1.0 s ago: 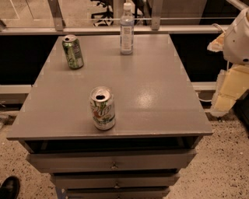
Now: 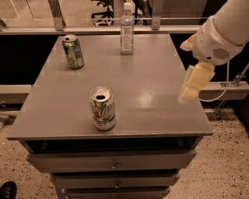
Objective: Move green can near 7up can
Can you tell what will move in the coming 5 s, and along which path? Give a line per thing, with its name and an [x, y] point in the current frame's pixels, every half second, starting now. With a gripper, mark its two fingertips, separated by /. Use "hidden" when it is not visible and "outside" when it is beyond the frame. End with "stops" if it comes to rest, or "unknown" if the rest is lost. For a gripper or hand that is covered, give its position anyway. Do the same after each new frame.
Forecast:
green can: [73, 52] [73, 52] [73, 52] [73, 52] [73, 52] [73, 52] [73, 52] [73, 52] [72, 52] [76, 49] [88, 46]
robot gripper: [182, 102]/[181, 47] [156, 93]/[160, 42] [131, 85]/[138, 37] [125, 84]/[132, 38] [112, 79]/[120, 37] [95, 73]/[106, 36] [78, 67]/[92, 34] [68, 65]/[82, 37] [61, 59]/[72, 41] [66, 53]/[74, 41] [78, 49]/[86, 37]

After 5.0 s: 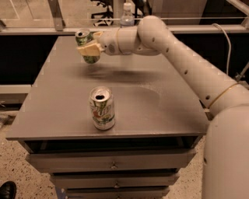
green can: [88, 46] [108, 51] [133, 61] [137, 69] [132, 76] [124, 81] [123, 85] [126, 88] [129, 91] stops
robot gripper: [78, 49]/[86, 37] [99, 54]/[107, 41] [123, 63]/[131, 49] [128, 73]/[135, 58] [124, 81]/[131, 64] [117, 87]/[123, 69] [118, 93]/[121, 72] [123, 98]/[124, 74] [128, 103]/[126, 76] [147, 103]/[135, 68] [165, 102]/[144, 60]

